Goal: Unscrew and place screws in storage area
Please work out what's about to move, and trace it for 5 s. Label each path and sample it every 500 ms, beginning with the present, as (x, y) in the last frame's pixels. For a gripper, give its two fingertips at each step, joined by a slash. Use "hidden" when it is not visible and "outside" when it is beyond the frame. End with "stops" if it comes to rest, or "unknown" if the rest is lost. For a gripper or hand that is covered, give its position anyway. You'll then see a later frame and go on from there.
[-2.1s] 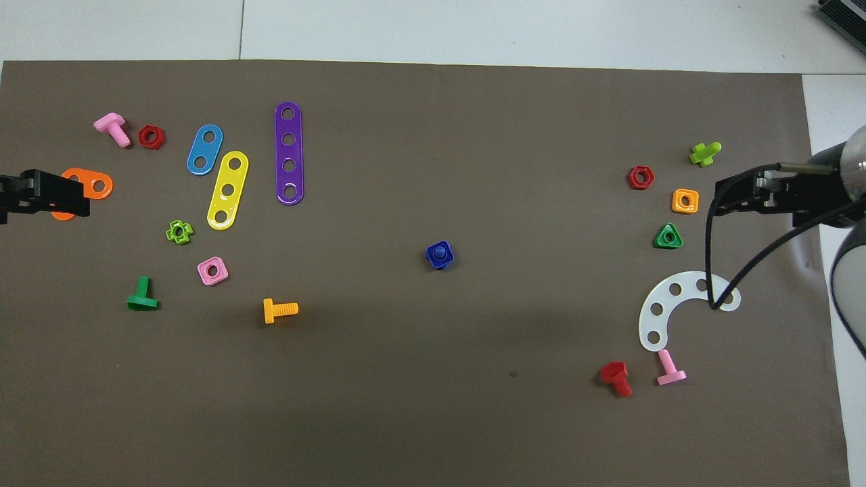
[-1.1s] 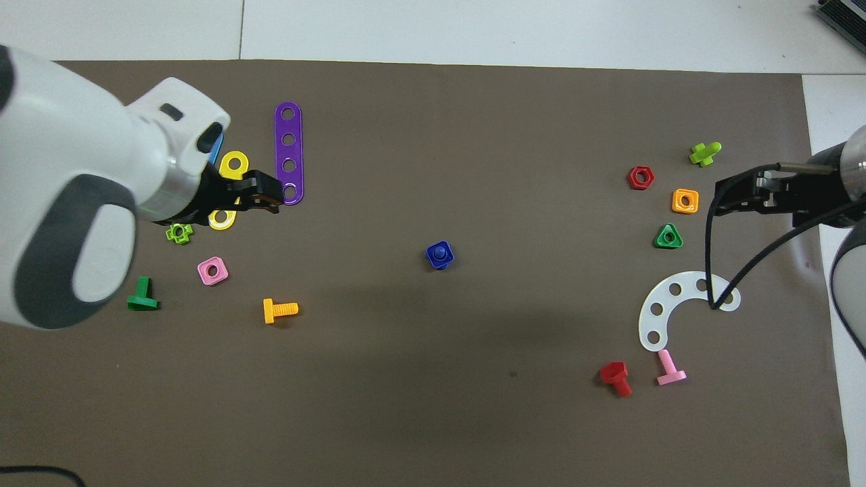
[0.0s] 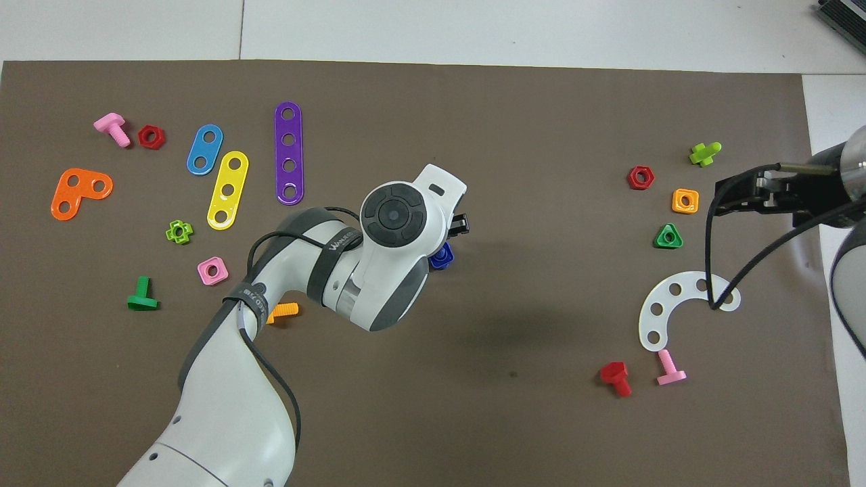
blue square nut: (440, 254) hidden hidden (367, 209) (280, 215) (267, 251) stops
robot's left gripper: (452, 240)/(415, 245) (445, 244)/(417, 243) (438, 235)/(414, 233) (379, 182)/(353, 184) (276, 210)/(250, 213) (270, 240)/(244, 244) (231, 218)/(180, 223) (92, 208)/(31, 213) (25, 210)/outside (29, 215)/outside (48, 214)/outside
robot's right gripper: (795, 217)/(719, 207) (795, 217)/(719, 207) (795, 217)/(719, 207) (795, 218)/(720, 208) (770, 214)/(696, 207) (649, 217)/(586, 212) (511, 233)/(461, 227) (469, 237)/(429, 234) (445, 240)/(414, 239) (444, 241)/(417, 240) (435, 242)/(426, 241)

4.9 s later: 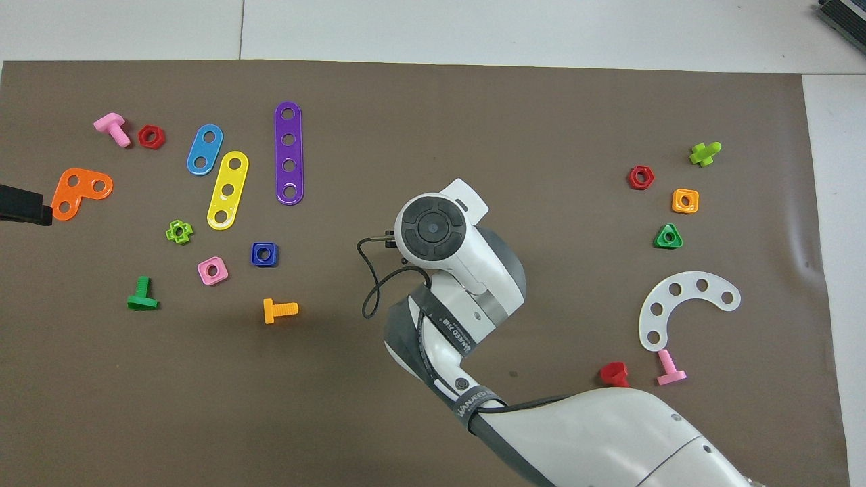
blue triangle-head screw: hidden hidden (525, 229) (599, 222) (607, 231) stops
robot's right gripper: (436, 241)/(424, 241) (443, 235)/(434, 234) (545, 218)/(535, 216) (621, 214)/(611, 212) (622, 223)/(613, 220) (645, 220)/(603, 209) (711, 198)/(653, 184) (774, 206)/(704, 188) (784, 228)/(710, 215) (796, 237)/(721, 225) (795, 228)/(721, 215)

